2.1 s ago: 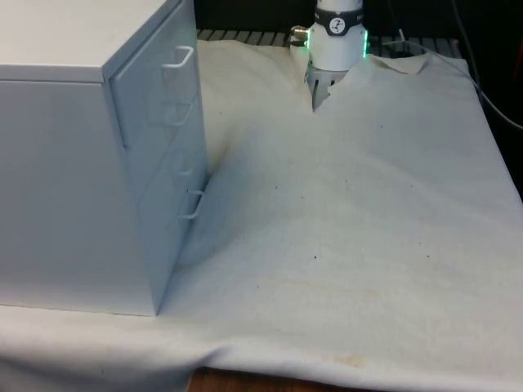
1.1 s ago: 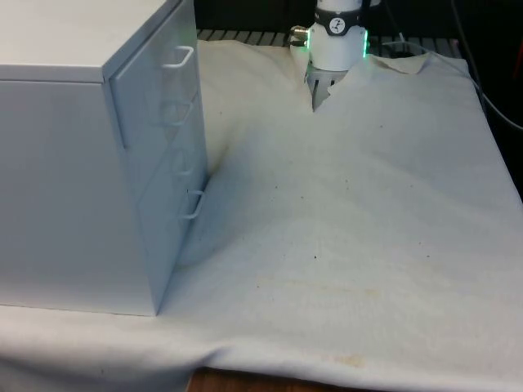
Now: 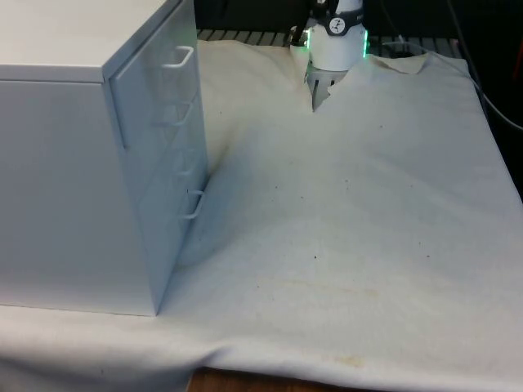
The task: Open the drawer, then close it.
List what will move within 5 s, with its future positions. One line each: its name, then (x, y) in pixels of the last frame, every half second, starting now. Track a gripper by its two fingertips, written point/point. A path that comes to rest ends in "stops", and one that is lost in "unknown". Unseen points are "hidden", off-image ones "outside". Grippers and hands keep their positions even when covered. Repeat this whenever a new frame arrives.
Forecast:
white metal drawer: (77, 65) (77, 65) (77, 65) (76, 65) (83, 65) (96, 64) (131, 63) (166, 65) (199, 71) (208, 85) (206, 99)
black two-finger gripper: (222, 14)/(294, 44) (198, 34)/(267, 67) (176, 51)/(243, 87) (167, 58)/(232, 94) (178, 61)/(221, 86) (199, 65)/(204, 73) (233, 63)/(237, 71) (266, 65)/(270, 73) (297, 75)/(301, 83) (311, 86)/(323, 97) (308, 77)/(351, 111)

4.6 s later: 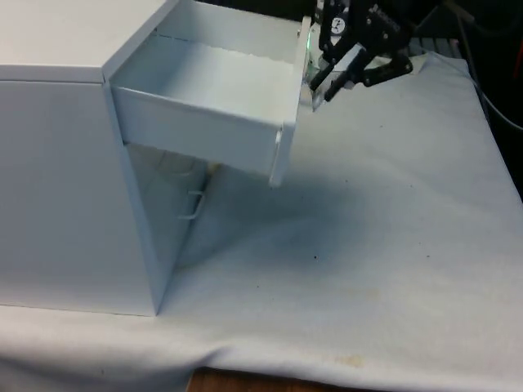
white metal drawer: (208, 88) (206, 99) (206, 99) (206, 99) (206, 99) (205, 98) (190, 88) (171, 76) (143, 71) (111, 67) (81, 65)
black two-finger gripper: (313, 88)/(327, 100) (311, 79)/(358, 115) (323, 90)/(371, 126) (332, 107)/(356, 126) (333, 118)/(337, 123) (304, 105)/(308, 110) (284, 90)/(288, 95) (266, 70)/(271, 76) (236, 59)/(241, 66) (203, 51)/(208, 58) (172, 47)/(177, 54)

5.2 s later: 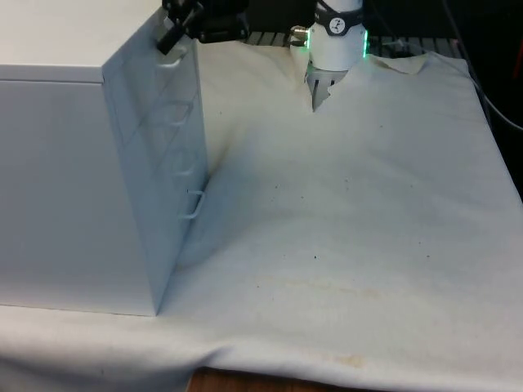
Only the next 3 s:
black two-finger gripper: (159, 47)/(165, 53) (171, 53)/(177, 59) (178, 50)/(183, 54) (200, 47)/(206, 51) (230, 55)/(236, 59) (266, 80)/(273, 84) (262, 78)/(308, 99)

